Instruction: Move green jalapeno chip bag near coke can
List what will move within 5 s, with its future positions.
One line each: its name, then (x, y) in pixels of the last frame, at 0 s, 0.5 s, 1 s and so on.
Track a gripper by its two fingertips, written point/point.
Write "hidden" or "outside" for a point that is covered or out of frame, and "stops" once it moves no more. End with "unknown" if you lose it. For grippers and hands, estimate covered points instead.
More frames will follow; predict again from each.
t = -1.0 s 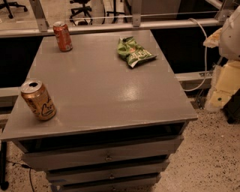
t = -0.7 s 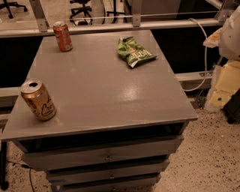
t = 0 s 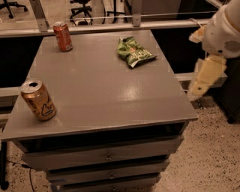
green jalapeno chip bag: (134, 52) (134, 52) (134, 52) (134, 52) (134, 52) (133, 50) (134, 45) (129, 39) (117, 33) (114, 31) (108, 30)
robot gripper: (192, 98)/(190, 39) (161, 82)/(166, 36) (146, 73)/(155, 38) (136, 68)/(149, 40) (130, 65)/(143, 43) (131, 59)/(138, 46) (133, 49)/(136, 43) (129, 40)/(131, 36) (118, 33)/(120, 29) (115, 31)/(117, 28) (109, 30)/(111, 27)

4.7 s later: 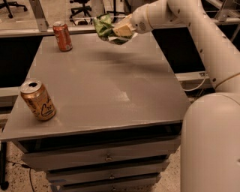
green jalapeno chip bag: (113, 30) (106, 30) (98, 29) (95, 30) (92, 32) (88, 33) (86, 40) (86, 46) stops
robot gripper: (114, 30)/(116, 27) (106, 30)/(108, 26) (99, 29)/(101, 26) (95, 30)/(97, 27) (92, 31)/(94, 27) (88, 31)/(90, 28) (83, 36)/(92, 24) (81, 41)/(97, 20) (84, 41)/(103, 19) (98, 39)/(117, 16) (118, 42)/(139, 18)

